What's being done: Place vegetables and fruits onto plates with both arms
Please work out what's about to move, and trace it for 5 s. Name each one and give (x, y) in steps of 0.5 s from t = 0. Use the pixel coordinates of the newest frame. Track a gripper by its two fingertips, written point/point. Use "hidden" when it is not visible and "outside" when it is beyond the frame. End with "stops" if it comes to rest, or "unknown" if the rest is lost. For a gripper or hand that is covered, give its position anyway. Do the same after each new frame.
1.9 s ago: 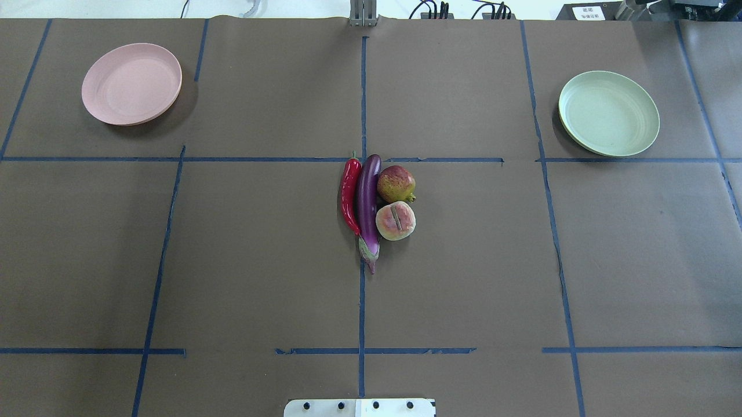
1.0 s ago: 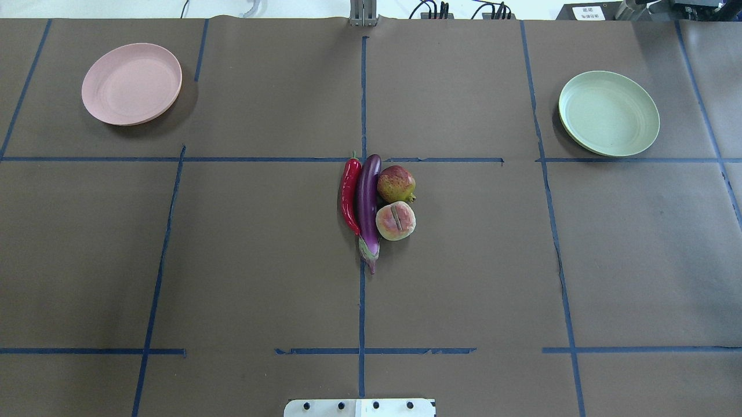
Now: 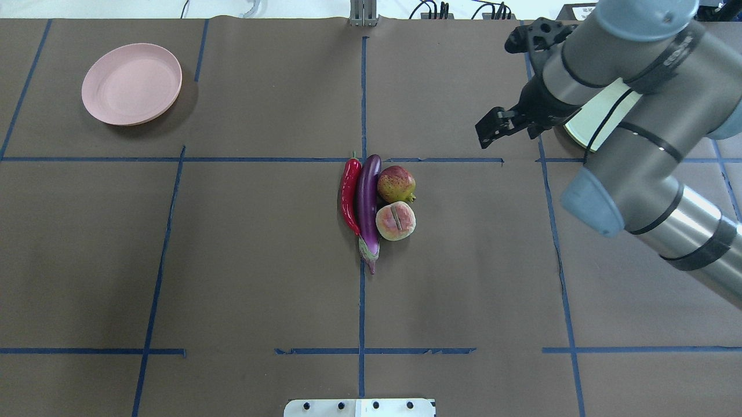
pale pink peach: (395, 220) (395, 220) (395, 220) (397, 217) (399, 214) (409, 207) (518, 143) (566, 133) (612, 123) (636, 128) (636, 133)
robot's right gripper: (486, 142)/(530, 133) (386, 174)/(431, 168) (369, 204)/(412, 196) (378, 222)/(419, 212) (380, 225)/(419, 215) (408, 199)/(445, 187) (494, 151)/(529, 131) (573, 115)/(600, 94) (619, 119)/(641, 98) (630, 133)/(656, 109) (632, 121)/(664, 103)

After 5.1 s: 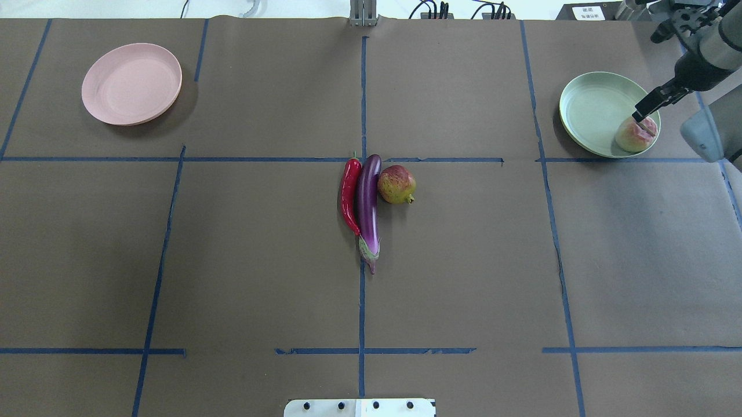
purple eggplant: (369, 210) (369, 210) (369, 210) (369, 210) (369, 210) (369, 210) (367, 203) (349, 184) (251, 127) (161, 80) (119, 76)
robot's left gripper: outside (48, 135)/(89, 145) (199, 179)/(242, 180) (313, 192)/(356, 187) (349, 204)/(391, 199) (355, 219)/(392, 216) (358, 227)/(387, 226) (349, 205)/(365, 203) (247, 143)/(261, 139) (147, 90)/(161, 87) (101, 95)/(116, 94)
robot's right gripper: (637, 119)/(670, 102) (694, 118)/(732, 107) (704, 124)/outside (705, 124)/outside (705, 124)/outside (705, 124)/outside (705, 124)/outside (704, 123)/outside (701, 125)/(741, 118) (687, 130)/(726, 122) (670, 132)/(709, 122)

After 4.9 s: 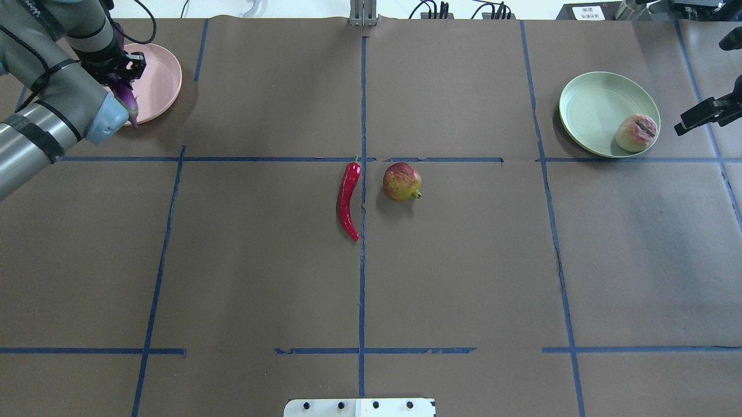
purple eggplant: (122, 75) (106, 78) stops
red-green pomegranate: (402, 182) (402, 182) (402, 182) (402, 182) (402, 182) (402, 182) (402, 182) (402, 182) (424, 152) (517, 99) (568, 86)
robot's left gripper: (104, 94)/(118, 93) (79, 87)/(112, 87) (51, 90)/(95, 90) (47, 94)/(91, 94) (48, 94)/(93, 94) (48, 96)/(92, 95) (49, 97)/(93, 96) (49, 99)/(93, 98) (47, 103)/(91, 102) stops
robot's right gripper: (672, 131)/(711, 122) (642, 133)/(680, 122) (553, 137)/(591, 132) (464, 150)/(505, 147) (391, 149)/(433, 143) (377, 166)/(416, 153) (382, 182)/(418, 164) (382, 191)/(416, 174) (404, 162)/(433, 149) (489, 104)/(518, 88) (599, 97)/(622, 77)

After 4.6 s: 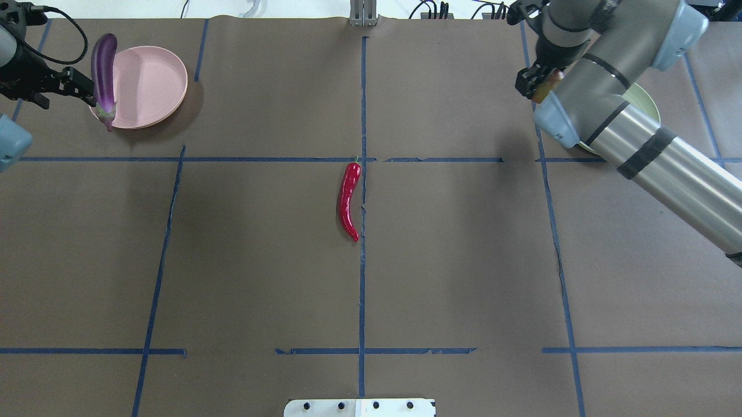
red-green pomegranate: (548, 83) (577, 87) (605, 90) (596, 87) stops
red chili pepper: (348, 200) (348, 200) (348, 200) (348, 200) (348, 200) (348, 200) (348, 200) (349, 199) (352, 196) (308, 147) (202, 79)
robot's left gripper: (49, 105)/(93, 104) (50, 105)/(93, 103) (50, 106)/(94, 105) (93, 121)/(135, 120) (190, 155)/(231, 151) (275, 186)/(315, 178) (324, 204)/(364, 199) (338, 211)/(362, 208) (343, 209)/(353, 207) (301, 159)/(310, 156) (196, 91)/(205, 86)
robot's right gripper: (528, 95)/(555, 77) (608, 103)/(630, 83) (606, 107)/(633, 82) (621, 79)/(653, 57) (680, 75)/(717, 60) (707, 110)/outside (716, 125)/outside (720, 131)/outside stops

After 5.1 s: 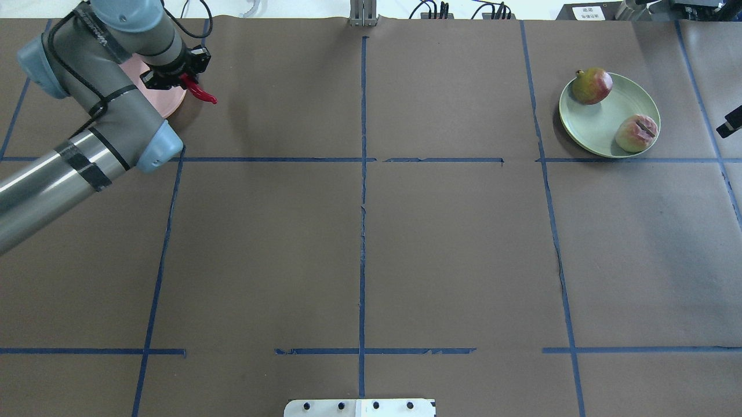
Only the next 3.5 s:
red chili pepper: (190, 72) (163, 77) (138, 81) stops
robot's left gripper: (186, 88)/(196, 83) (136, 82)/(148, 80) (93, 85)/(133, 84) (11, 69)/(57, 79) outside outside outside outside
robot's right gripper: (721, 133)/outside (720, 132)/outside (723, 136)/outside outside outside outside outside outside

